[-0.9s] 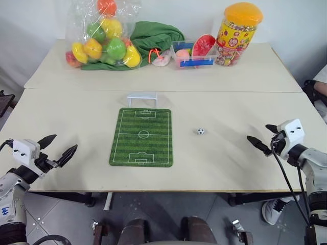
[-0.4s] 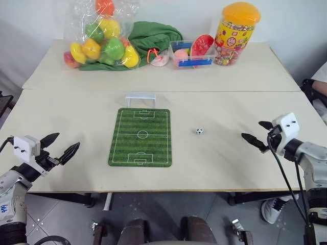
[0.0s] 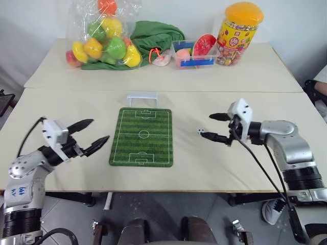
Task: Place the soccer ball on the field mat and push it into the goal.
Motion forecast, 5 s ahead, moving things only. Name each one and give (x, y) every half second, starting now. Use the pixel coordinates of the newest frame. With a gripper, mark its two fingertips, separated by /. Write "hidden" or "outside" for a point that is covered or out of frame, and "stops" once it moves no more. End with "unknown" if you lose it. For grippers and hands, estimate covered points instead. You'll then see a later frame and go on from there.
small soccer ball: (200, 131) (200, 131) (200, 131) (155, 144) (139, 155) (138, 156) (138, 156) (138, 156) (135, 141) (128, 108) (132, 101)
left gripper: (94, 120)/(110, 136) (113, 133)/(125, 153) (113, 134)/(125, 154) (104, 145)/(113, 166) (89, 150)/(101, 169) (86, 149)/(99, 168) (86, 144)/(99, 163) (87, 141)/(99, 160) (91, 149)/(102, 166) (83, 135)/(95, 151) (62, 131)/(80, 143)
right gripper: (209, 116)/(200, 134) (195, 125)/(191, 141) (194, 127)/(193, 133) (147, 142)/(148, 150) (132, 152)/(132, 160) (130, 150)/(130, 165) (125, 147)/(128, 165) (136, 160)/(136, 166) (132, 145)/(132, 148) (143, 109)/(143, 112) (188, 120)/(186, 133)

